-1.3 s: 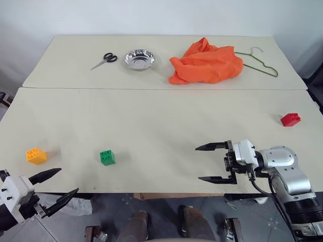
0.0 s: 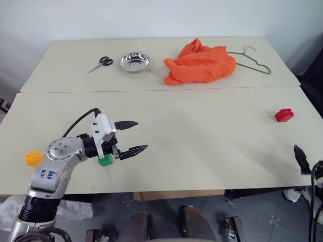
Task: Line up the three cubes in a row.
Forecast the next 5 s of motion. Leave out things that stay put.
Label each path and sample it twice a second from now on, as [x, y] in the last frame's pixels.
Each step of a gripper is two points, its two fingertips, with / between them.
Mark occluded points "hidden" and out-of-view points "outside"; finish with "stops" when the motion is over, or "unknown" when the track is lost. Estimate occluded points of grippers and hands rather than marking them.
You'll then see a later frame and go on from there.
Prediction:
red cube: [284, 115] [286, 116] [287, 116] [269, 106] [212, 127] [178, 139] stops
green cube: [105, 159] [107, 158] [107, 158] [103, 160] [106, 158] [107, 157] [107, 158] [108, 157] [108, 157] [119, 149] [146, 136]
left gripper: [138, 123]/[148, 146] [139, 125]/[149, 149] [138, 125]/[148, 148] [135, 124]/[146, 146] [123, 127]/[135, 149] [106, 135]/[120, 155] [56, 155]/[76, 170] [69, 156]/[86, 174] [93, 153]/[104, 170] [115, 143]/[121, 155] [143, 129]/[145, 140]
right gripper: [322, 137]/[295, 145] [312, 100]/[288, 104] [294, 111]/[280, 118] [273, 104]/[264, 107] [214, 121]/[211, 129] [180, 132]/[181, 145] [188, 131]/[190, 156] [191, 138]/[195, 166] [193, 146]/[199, 174] [198, 150]/[203, 178] [210, 143]/[209, 169]

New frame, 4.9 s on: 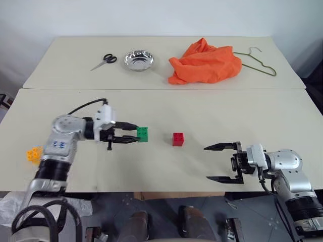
green cube: [142, 134] [152, 138] [150, 138] [149, 138] [154, 138] [152, 138] [150, 138] stops
yellow cube: [37, 155] [41, 153] [38, 155] [37, 156] [42, 151] [39, 154] [38, 147] [72, 132] [119, 136] [125, 137] [124, 136]
left gripper: [139, 127]/[141, 139] [151, 130]/[152, 143] [124, 118]/[130, 136] [48, 138]/[63, 146] [5, 177]/[24, 168] [18, 160]/[44, 149] [30, 149]/[50, 142] [68, 129]/[79, 134] [119, 130]/[122, 142] [125, 131]/[127, 142] [107, 124]/[110, 143]
right gripper: [203, 149]/[206, 177] [225, 133]/[218, 157] [217, 133]/[210, 157] [191, 126]/[189, 153] [178, 128]/[180, 159] [177, 133]/[181, 164] [180, 134]/[182, 165] [192, 133]/[190, 161] [208, 134]/[203, 160] [210, 136]/[205, 162] [208, 132]/[205, 160]

